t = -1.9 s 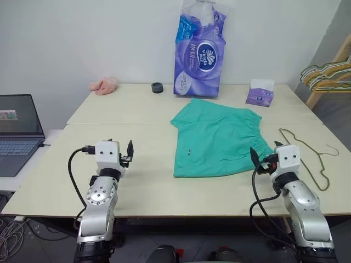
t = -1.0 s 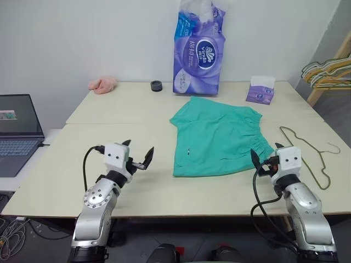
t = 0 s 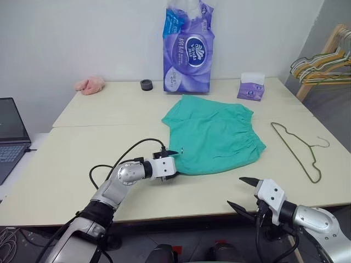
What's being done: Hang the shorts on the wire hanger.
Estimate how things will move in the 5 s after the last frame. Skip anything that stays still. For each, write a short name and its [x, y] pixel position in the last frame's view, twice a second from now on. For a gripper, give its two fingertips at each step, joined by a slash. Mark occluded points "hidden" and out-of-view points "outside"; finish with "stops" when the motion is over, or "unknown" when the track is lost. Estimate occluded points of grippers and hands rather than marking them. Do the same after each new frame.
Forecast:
green shorts: [210, 137] [208, 133] [206, 131] [203, 141] [201, 163] [202, 173] [202, 176] [198, 178] stops
green wire hanger: [302, 150] [297, 146] [294, 145] [293, 145] [293, 145] [293, 145] [294, 146] [290, 144] [292, 143] [292, 145] [290, 146]
left gripper: [179, 153]/[180, 173] [178, 153]/[177, 161] [176, 151]/[175, 155] [164, 173]/[165, 178] [157, 214]/[161, 224] [164, 218]/[162, 235] [186, 163]/[191, 186] [200, 147]/[207, 171] [203, 145]/[210, 170] stops
right gripper: [227, 201]/[239, 178] [240, 176]/[247, 154] [243, 158]/[244, 146] [238, 167]/[236, 163] [245, 193]/[241, 188] [252, 206]/[244, 192] [276, 164]/[292, 149] [293, 159]/[311, 150] [295, 160]/[306, 156] [292, 163]/[300, 160] [292, 165]/[295, 163]

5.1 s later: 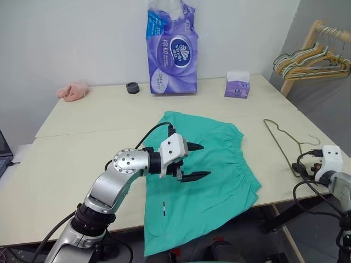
green wire hanger: [290, 146] [294, 146] [262, 135] [210, 133] [200, 144] [197, 149] [199, 150] [204, 150] [212, 157] [214, 160] [217, 161]
left gripper: [205, 147]/[211, 173] [203, 146]/[211, 171] [182, 121]/[194, 141] [159, 125]/[169, 140] [168, 151]/[173, 169] [173, 165]/[175, 178] [174, 170]/[176, 176] [178, 169]/[179, 173] [182, 170]/[183, 173] [184, 170]/[184, 174] [183, 160]/[184, 167]
right gripper: [292, 165]/[294, 163] [294, 169]/[296, 167] [281, 153]/[282, 151] [246, 141]/[245, 138] [233, 146]/[232, 143] [228, 151]/[227, 145] [229, 159]/[226, 145] [233, 169]/[234, 143] [233, 175]/[239, 155] [232, 179]/[234, 169] [234, 180]/[236, 177]

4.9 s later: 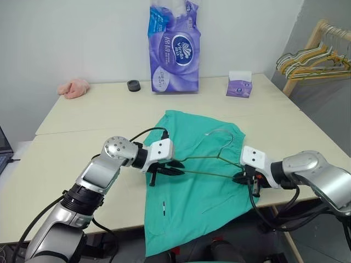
green shorts: [197, 179] [197, 179] [197, 179] [197, 179] [197, 179] [197, 178] [196, 177] [195, 176] [191, 181] stops
green wire hanger: [215, 163] [226, 152] [272, 158] [281, 165] [273, 160] [261, 152] [247, 142] [235, 136] [217, 138] [208, 144] [207, 148]
left gripper: [185, 167]/[185, 173] [176, 131]/[180, 145] [177, 144]/[180, 159] [182, 148]/[185, 163] [182, 145]/[185, 160] [179, 138]/[184, 153] [175, 127]/[181, 142] [172, 115]/[181, 135] [175, 100]/[181, 124] [186, 129]/[182, 151] [180, 143]/[181, 151]
right gripper: [232, 180]/[233, 176] [244, 180]/[246, 178] [276, 188]/[278, 186] [284, 197]/[286, 195] [279, 190]/[281, 188] [268, 181]/[270, 179] [254, 170]/[256, 168] [243, 161]/[245, 158] [231, 159]/[233, 156] [224, 162]/[225, 160] [224, 164]/[225, 161]

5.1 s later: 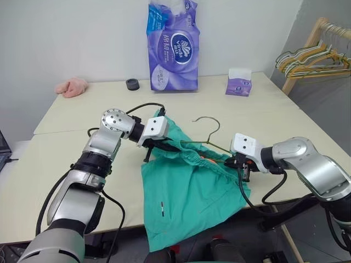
green shorts: [190, 182] [191, 182] [191, 181] [189, 180] [189, 181] [191, 182] [192, 182] [193, 182] [195, 179] stops
green wire hanger: [206, 148] [209, 155] [210, 155] [207, 147] [206, 147] [198, 151] [197, 151] [194, 155] [196, 153] [197, 154] [199, 155]
left gripper: [179, 146]/[181, 151] [181, 150]/[184, 157] [181, 147]/[184, 155] [180, 144]/[183, 150] [179, 144]/[182, 150] [171, 150]/[174, 157] [170, 150]/[174, 157] [168, 151]/[170, 158] [170, 149]/[173, 154] [171, 151]/[173, 155] [172, 152]/[174, 156]
right gripper: [224, 164]/[225, 161] [231, 170]/[230, 156] [268, 167]/[275, 143] [236, 187]/[250, 170] [239, 181]/[244, 177] [240, 179]/[244, 177] [243, 178]/[246, 176] [246, 176]/[248, 174] [233, 163]/[235, 160] [239, 179]/[244, 161] [234, 180]/[242, 159]

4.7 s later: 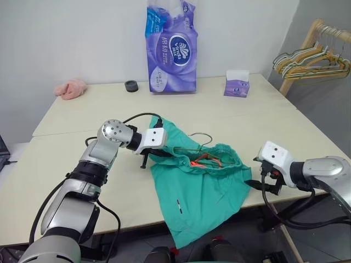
green shorts: [197, 180] [197, 181] [196, 181] [196, 180] [197, 181] [198, 182] [199, 184] [203, 187] [204, 185] [205, 184] [245, 173]
green wire hanger: [197, 155] [200, 155] [202, 156] [199, 152] [201, 150] [204, 149] [207, 153] [212, 157] [213, 152] [214, 147] [275, 141]
left gripper: [171, 151]/[173, 156] [172, 152]/[174, 156] [174, 153]/[175, 158] [173, 142]/[178, 156] [169, 138]/[173, 155] [163, 137]/[166, 153] [158, 138]/[157, 146] [160, 139]/[159, 146] [156, 125]/[159, 136] [152, 111]/[159, 125] [195, 122]/[199, 140]
right gripper: [244, 181]/[253, 159] [227, 179]/[236, 159] [223, 174]/[227, 164] [226, 171]/[228, 167] [229, 172]/[231, 168] [231, 173]/[234, 170] [232, 177]/[235, 175] [236, 182]/[239, 180] [237, 178]/[239, 176] [237, 174]/[239, 172] [284, 173]/[286, 171]

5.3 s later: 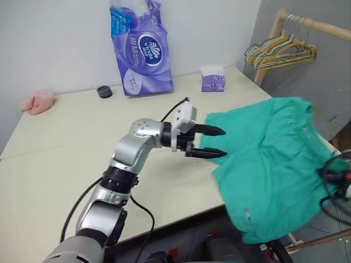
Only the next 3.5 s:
green shorts: [271, 165] [316, 155] [340, 156] [341, 174] [333, 175] [343, 178] hidden hidden
left gripper: [226, 133]/[228, 153] [254, 133]/[255, 158] [276, 132]/[275, 159] [278, 129]/[277, 157] [281, 127]/[280, 155] [276, 122]/[276, 148] [184, 130]/[195, 143] [112, 135]/[132, 135]
right gripper: [316, 172]/[319, 169] outside outside outside outside outside outside [219, 127]/[239, 120]

